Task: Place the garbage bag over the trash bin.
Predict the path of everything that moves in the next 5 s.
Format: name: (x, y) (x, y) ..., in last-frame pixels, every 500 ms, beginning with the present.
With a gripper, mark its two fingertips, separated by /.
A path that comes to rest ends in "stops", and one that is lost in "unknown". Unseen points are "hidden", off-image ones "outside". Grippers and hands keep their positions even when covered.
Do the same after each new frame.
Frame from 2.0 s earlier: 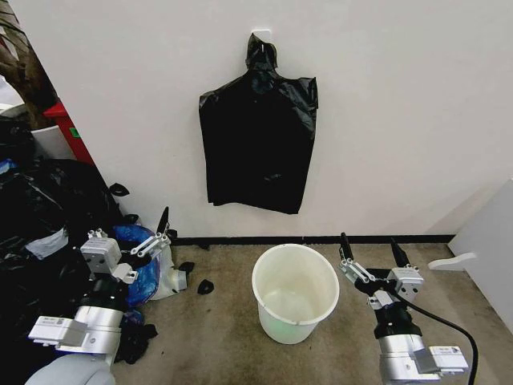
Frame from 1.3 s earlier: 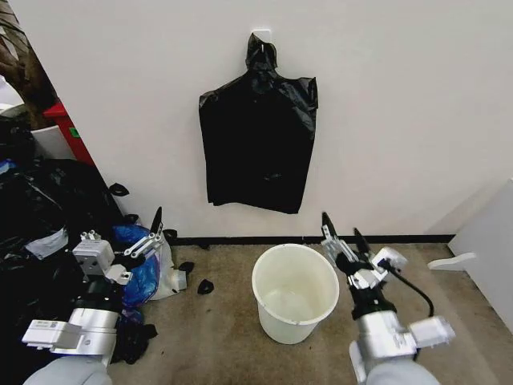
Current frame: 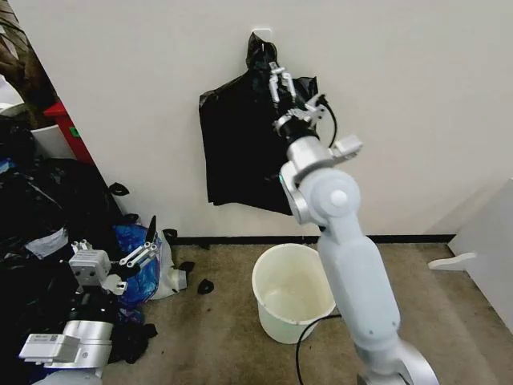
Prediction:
black plastic garbage bag: (258, 138) (258, 138) (259, 138) (259, 138) (260, 136) (260, 136) (260, 139) (261, 141) (259, 144) (261, 149) (263, 149)
robot's right gripper: (268, 96)/(267, 59) (265, 90)/(262, 56) (266, 89)/(262, 60) (269, 93)/(265, 63) (268, 80)/(265, 57) (266, 69)/(266, 66) (263, 89)/(263, 89) (255, 133)/(255, 133) (256, 193)/(256, 193) (264, 233)/(264, 233) (267, 200)/(267, 199)

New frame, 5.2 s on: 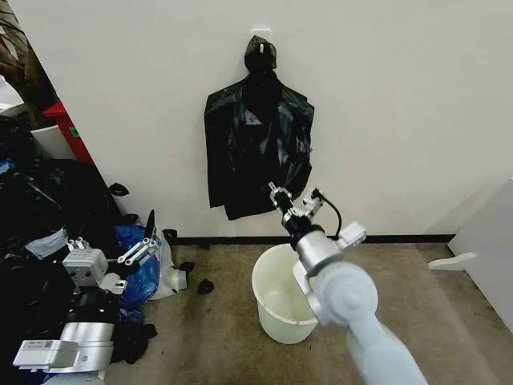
robot's left gripper: (97, 213)/(149, 213) (110, 199)/(159, 202) (151, 162)/(191, 176) (177, 131)/(214, 152) (223, 138)/(254, 161) (249, 138)/(273, 157) (256, 141)/(265, 147) (253, 128)/(253, 128) (240, 111)/(240, 111) (228, 98)/(229, 98) (220, 108)/(220, 108)
robot's right gripper: (265, 176)/(265, 176) (257, 181)/(257, 181) (253, 184)/(253, 184) (242, 184)/(242, 184) (245, 180)/(245, 180) (261, 179)/(261, 178) (266, 179)/(266, 179) (267, 181)/(267, 181) (262, 187)/(259, 185) (288, 203)/(272, 200) (320, 145)/(299, 134)

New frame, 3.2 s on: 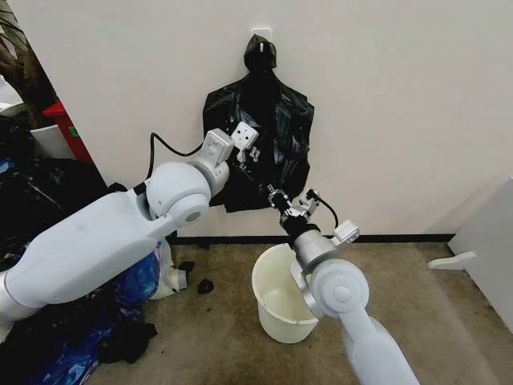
black plastic garbage bag: (265, 145) (262, 146) (260, 146) (257, 146) (254, 147) (252, 147) (249, 148) (247, 148) (244, 148) (256, 197) (266, 191)
robot's left gripper: (256, 139)/(259, 140) (245, 115)/(245, 115) (234, 105)/(234, 105) (224, 106)/(224, 106) (217, 108)/(217, 108) (212, 108)/(212, 108) (206, 110)/(206, 110) (198, 116)/(198, 116) (196, 149)/(196, 149) (215, 157)/(215, 157) (204, 105)/(204, 106)
robot's right gripper: (266, 180)/(265, 180) (267, 182)/(266, 182) (264, 206)/(256, 203) (320, 169)/(300, 160) (302, 132)/(277, 122) (285, 126)/(256, 120) (274, 125)/(252, 120) (263, 123)/(262, 122) (279, 164)/(279, 164) (293, 166)/(293, 166) (358, 124)/(358, 124)

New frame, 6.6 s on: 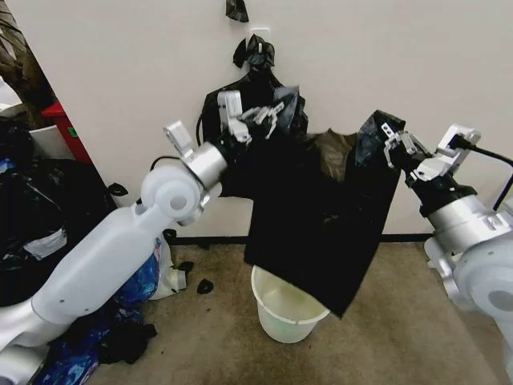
black plastic garbage bag: (320, 210) (309, 213) (299, 233) (298, 251) (305, 248) (306, 254) (302, 262) (296, 270) (293, 274) (293, 277) (287, 273)
robot's left gripper: (287, 92)/(287, 92) (270, 134)/(270, 134) (253, 161)/(253, 161) (254, 209)/(254, 209) (272, 191)/(272, 191) (280, 223)/(280, 223) (248, 251)/(248, 251) (230, 231)/(230, 231) (220, 258)/(220, 258) (230, 263)/(230, 263) (206, 235)/(206, 235)
robot's right gripper: (380, 111)/(379, 111) (350, 143)/(350, 143) (338, 188)/(338, 188) (343, 205)/(342, 205) (370, 192)/(370, 192) (349, 206)/(349, 206) (335, 221)/(334, 221) (338, 227)/(338, 227) (316, 245)/(316, 245) (317, 263)/(317, 263) (348, 276)/(348, 276)

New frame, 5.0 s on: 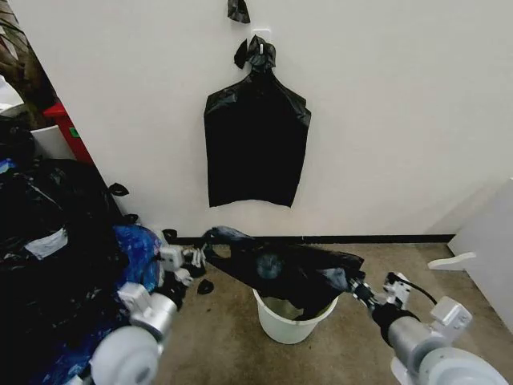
black plastic garbage bag: (287, 273) (289, 278) (290, 291) (284, 300) (284, 304) (285, 305) (288, 305) (289, 302) (288, 300) (288, 298) (288, 295)
robot's left gripper: (206, 235)/(206, 235) (216, 252)/(216, 252) (220, 290)/(220, 290) (216, 302)/(216, 302) (210, 271)/(210, 271) (214, 281)/(215, 281) (229, 279)/(229, 279) (230, 279)/(230, 279) (232, 275)/(232, 275) (232, 274)/(232, 274) (231, 280)/(232, 280)
robot's right gripper: (348, 276)/(348, 276) (331, 290)/(331, 290) (337, 321)/(337, 321) (328, 336)/(327, 336) (339, 332)/(339, 332) (337, 336)/(337, 336) (347, 318)/(347, 318) (344, 305)/(344, 305) (340, 290)/(340, 290) (334, 287)/(334, 286) (331, 294)/(331, 294)

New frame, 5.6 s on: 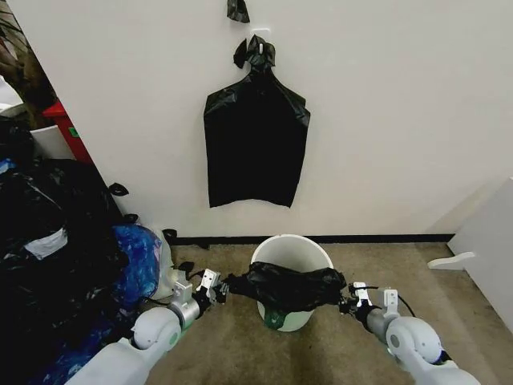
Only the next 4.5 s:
robot's left gripper: (233, 278)/(233, 278) (237, 290)/(237, 290) (233, 272)/(233, 272) (236, 286)/(236, 286) (225, 280)/(237, 285) (219, 290)/(242, 304) (222, 297)/(245, 312) (221, 299)/(244, 314) stops
robot's right gripper: (333, 294)/(333, 294) (332, 303)/(332, 303) (335, 291)/(335, 291) (333, 298)/(332, 298) (344, 301)/(330, 304) (350, 305)/(325, 312) (351, 314)/(327, 324) (362, 320)/(337, 323) (358, 324)/(342, 318) (359, 334)/(348, 332)

